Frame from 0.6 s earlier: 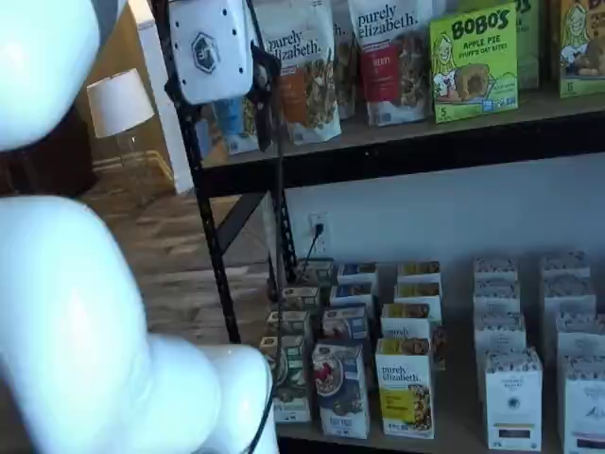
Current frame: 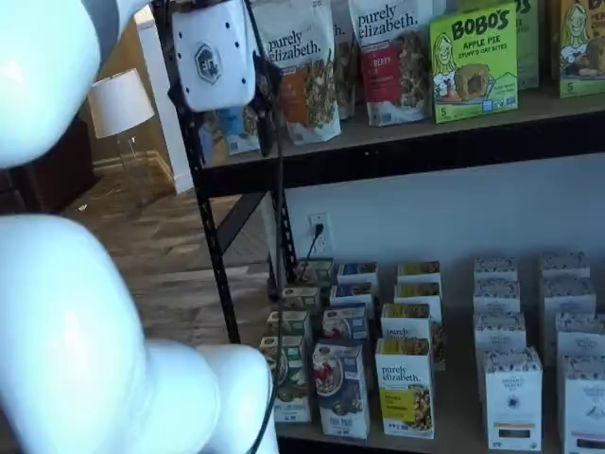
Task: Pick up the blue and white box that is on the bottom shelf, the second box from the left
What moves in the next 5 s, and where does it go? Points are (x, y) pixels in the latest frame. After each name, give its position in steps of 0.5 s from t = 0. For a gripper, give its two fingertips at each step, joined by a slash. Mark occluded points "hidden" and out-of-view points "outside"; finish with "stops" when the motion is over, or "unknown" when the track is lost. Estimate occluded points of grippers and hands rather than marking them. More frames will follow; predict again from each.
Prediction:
gripper: (210, 153)/(264, 148) (222, 176)/(273, 169) (233, 207)/(281, 201) (243, 236)/(289, 231) (244, 266)/(288, 264) (251, 301)/(292, 301) (261, 329)/(301, 328) (274, 343)/(313, 343) (281, 349)/(319, 350) (278, 352)/(314, 354) (290, 355)/(325, 355)

